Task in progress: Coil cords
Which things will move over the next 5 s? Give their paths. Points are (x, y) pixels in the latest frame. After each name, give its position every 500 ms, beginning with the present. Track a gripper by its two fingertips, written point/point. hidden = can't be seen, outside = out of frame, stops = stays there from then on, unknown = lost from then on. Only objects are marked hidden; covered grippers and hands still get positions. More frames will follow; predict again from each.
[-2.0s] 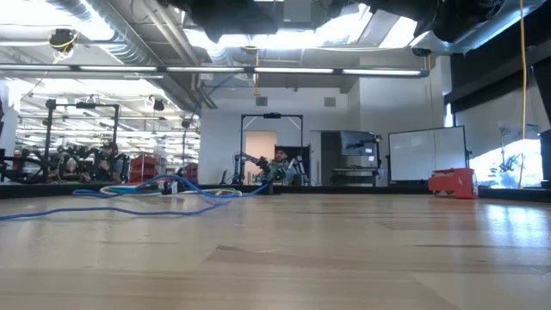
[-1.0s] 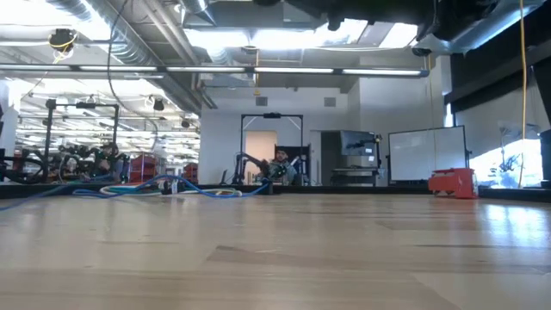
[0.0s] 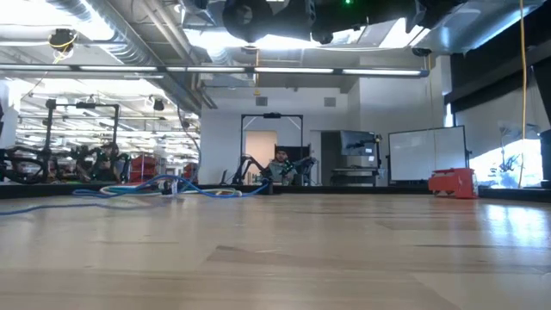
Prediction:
blue cable: (176, 168) (179, 166) (181, 164) (162, 168) (144, 173) (129, 170) (127, 135) (133, 114) (171, 148) (194, 164) (181, 138)
black spool: (248, 17) (248, 11) (248, 5) hidden hidden hidden hidden (252, 25) (253, 14) (258, 4) (256, 9)
robot's left gripper: outside (273, 9)/(273, 9) (270, 17)/(270, 16) (260, 32)/(260, 32) (239, 66)/(239, 66) (187, 48)/(187, 48) outside outside (284, 6)/(284, 6) (279, 25)/(279, 24) (272, 41)/(272, 41)
robot's right gripper: (263, 32)/(263, 32) (263, 21)/(264, 22) (262, 3)/(263, 4) outside outside outside (266, 30)/(267, 31) (265, 50)/(266, 50) (264, 37)/(264, 37) outside outside

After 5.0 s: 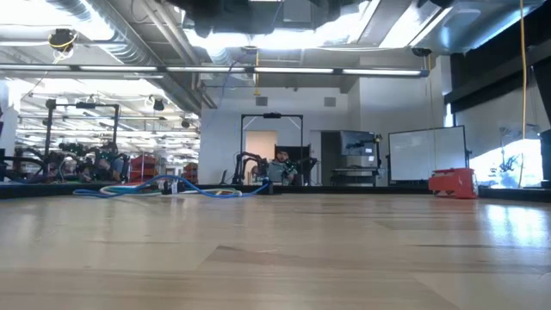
blue cable: (181, 138) (189, 155) (129, 121) (95, 142) (211, 177) (217, 178) (220, 179) (220, 179) (222, 179) (226, 181) (194, 172)
black spool: (256, 9) hidden hidden (272, 16) (271, 22) (269, 24) (270, 25) (267, 23) (263, 16) (263, 11) (264, 3)
robot's left gripper: (272, 41)/(272, 41) (259, 66)/(259, 66) (211, 34)/(211, 34) outside (213, 4)/(213, 4) (241, 22)/(244, 19) (255, 19)/(255, 19) (251, 24)/(251, 24) (249, 20)/(249, 20) (249, 21)/(249, 20) (223, 13)/(223, 6)
robot's right gripper: outside outside outside (272, 41)/(273, 41) (271, 46)/(272, 46) (266, 49)/(266, 49) (264, 49)/(264, 49) (262, 43)/(265, 46) (270, 26)/(272, 28) (270, 23)/(270, 23) (278, 13)/(278, 13)

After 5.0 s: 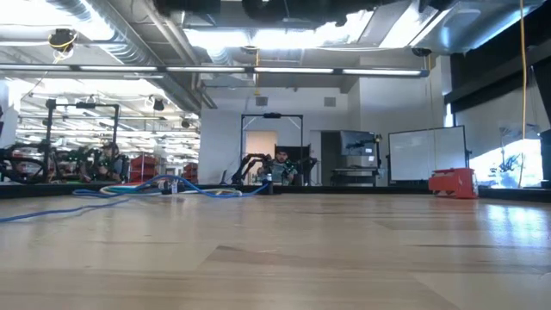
blue cable: (194, 172) (211, 175) (211, 175) (204, 173) (116, 158) (94, 146) (129, 139) (164, 132) (180, 148) (176, 149) (169, 141)
black spool: (264, 3) (265, 3) (263, 3) (263, 2) (263, 10) (263, 23) (261, 38) (260, 53) (257, 35) (257, 18) (256, 12)
robot's left gripper: (223, 13)/(223, 6) (252, 87)/(255, 88) (258, 94)/(261, 95) (249, 116)/(249, 116) (215, 82)/(215, 82) (198, 36)/(198, 36) (235, 10)/(235, 10) (274, 15)/(274, 15) (279, 22)/(279, 22) (270, 30)/(273, 25) (250, 9)/(251, 7)
robot's right gripper: (278, 13)/(278, 13) (278, 13)/(278, 13) (277, 12)/(278, 13) (276, 10)/(276, 10) (275, 11)/(276, 12) (279, 41)/(280, 41) (275, 66)/(276, 66) (275, 63)/(275, 63) (271, 43)/(271, 44) (271, 37)/(271, 37) (270, 24)/(271, 25)

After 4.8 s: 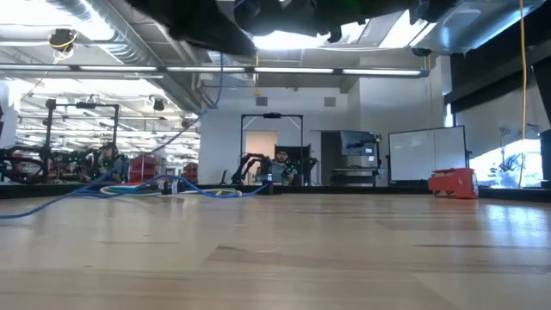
blue cable: (168, 140) (171, 142) (171, 141) (184, 159) (191, 164) (169, 157) (137, 152) (114, 140) (91, 127) (69, 111) (78, 137)
black spool: (257, 12) (256, 12) (256, 12) (253, 8) (250, 4) hidden hidden hidden hidden hidden (251, 34)
robot's left gripper: (255, 50)/(256, 47) outside (250, 10)/(251, 9) (266, 48)/(266, 48) (241, 58)/(241, 58) (273, 46)/(273, 46) (204, 35)/(204, 35) (197, 41)/(197, 41) (194, 44)/(194, 44) (183, 35)/(183, 35) outside
robot's right gripper: (270, 26)/(271, 26) (270, 26)/(271, 26) (270, 27)/(270, 27) (265, 15)/(266, 15) outside outside outside outside outside outside (270, 32)/(270, 32)

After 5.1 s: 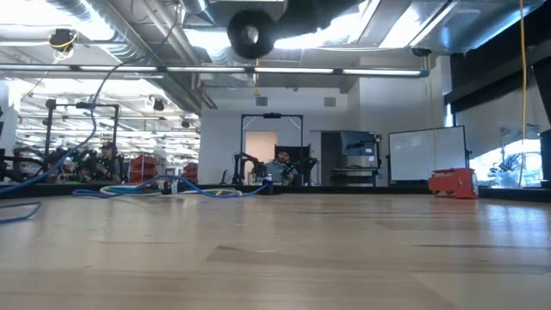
blue cable: (82, 145) (86, 185) (155, 177) (146, 172) (146, 177) (159, 179) (168, 179) (170, 179) (170, 179) (160, 178) (142, 175)
black spool: (251, 34) (237, 37) (232, 10) (242, 3) hidden hidden hidden hidden hidden hidden hidden
robot's left gripper: outside outside (267, 17)/(267, 17) (267, 15)/(267, 15) (268, 19)/(271, 18) (247, 8)/(251, 4) (258, 18)/(262, 15) (257, 17)/(260, 12) (255, 32)/(259, 28) (263, 32)/(263, 32) (234, 60)/(234, 60)
robot's right gripper: (268, 43)/(268, 43) (254, 48)/(254, 48) (251, 21)/(252, 21) (257, 0)/(257, 1) outside outside outside outside outside outside outside

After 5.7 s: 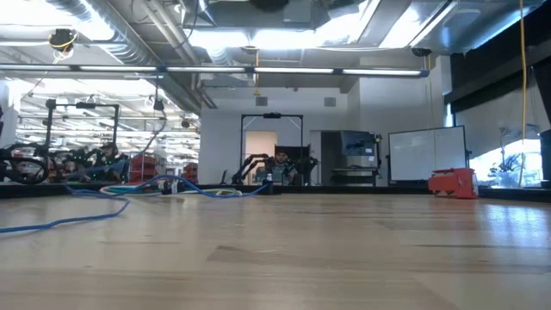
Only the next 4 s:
blue cable: (116, 172) (121, 168) (142, 168) (142, 179) (150, 178) (158, 177) (159, 177) (159, 177) (165, 179)
black spool: (269, 0) (242, 24) (234, 3) hidden hidden hidden hidden hidden hidden
robot's left gripper: outside outside outside (262, 12)/(262, 12) (253, 26)/(253, 26) (259, 19)/(259, 18) (258, 18)/(259, 17) (258, 17)/(259, 17) (262, 12)/(263, 12)
robot's right gripper: (280, 1)/(280, 1) (259, 38)/(260, 38) (251, 15)/(251, 16) outside outside stops

